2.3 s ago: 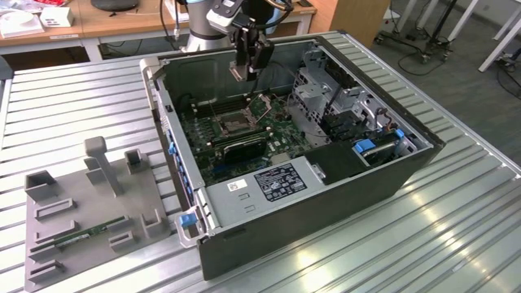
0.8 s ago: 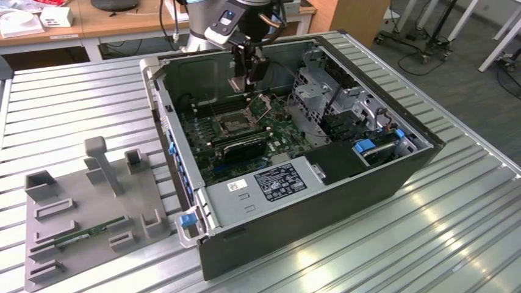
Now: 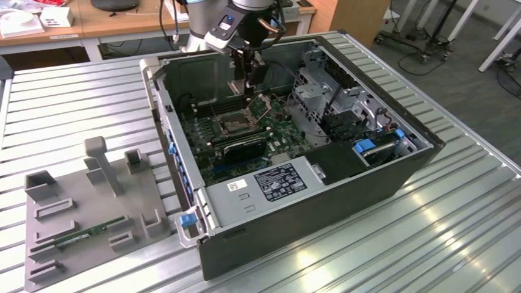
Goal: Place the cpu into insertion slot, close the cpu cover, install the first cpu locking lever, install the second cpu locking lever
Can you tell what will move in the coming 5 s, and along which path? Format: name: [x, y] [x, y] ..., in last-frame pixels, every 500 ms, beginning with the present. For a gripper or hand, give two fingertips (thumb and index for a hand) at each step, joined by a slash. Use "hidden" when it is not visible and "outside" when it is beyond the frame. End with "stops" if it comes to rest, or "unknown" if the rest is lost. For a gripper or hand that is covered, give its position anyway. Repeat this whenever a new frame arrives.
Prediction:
square silver CPU chip: [239, 86] [239, 86] [239, 87] [239, 90] [239, 92] [239, 92] [239, 93] [239, 94] [239, 96] [239, 98] [239, 102]
black robot gripper: [236, 81]/[243, 94] [236, 81]/[243, 94] [236, 82]/[243, 95] [236, 84]/[243, 97] [236, 86]/[243, 99] [236, 86]/[243, 99] [236, 87]/[243, 100] [236, 88]/[243, 101] [236, 90]/[243, 103] [236, 93]/[243, 106] [236, 96]/[243, 109]

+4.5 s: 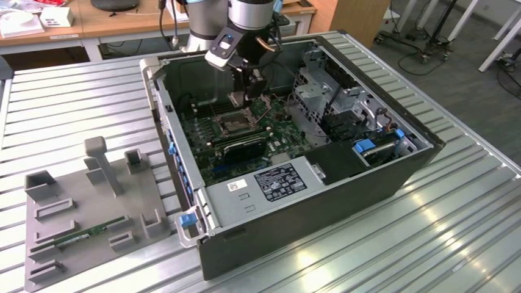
square silver CPU chip: [239, 98] [239, 102] [239, 105] [239, 108] [238, 110] [237, 112] [236, 114] [236, 116] stops
black robot gripper: [236, 93]/[243, 106] [236, 96]/[243, 109] [236, 99]/[243, 112] [235, 102]/[243, 115] [235, 104]/[242, 117] [234, 106]/[241, 119] [234, 109]/[240, 121] [234, 110]/[240, 123] stops

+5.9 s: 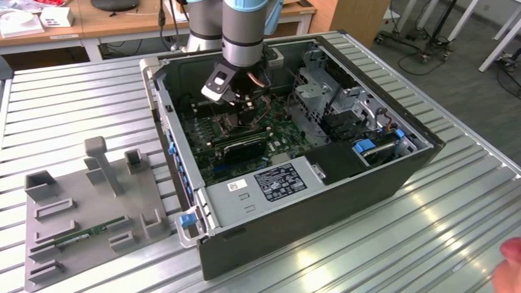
human hand: [505, 249]/[518, 242] [501, 241]/[513, 226] [498, 234]/[508, 210] [499, 234]/[509, 210] [500, 234]/[511, 210] [501, 252]/[517, 239] outside outside [505, 277]/[518, 270] [505, 273]/[518, 266] [508, 271]/[519, 262]

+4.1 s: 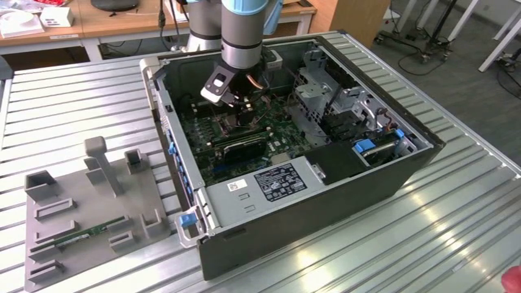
human hand: [505, 277]/[518, 270] [505, 273]/[518, 265] [508, 270]/[519, 262] [511, 267]/[519, 260] [512, 265]/[519, 258] [511, 266]/[519, 259] [513, 267]/[520, 260] [516, 269]/[520, 262] [517, 263]/[520, 257] stops

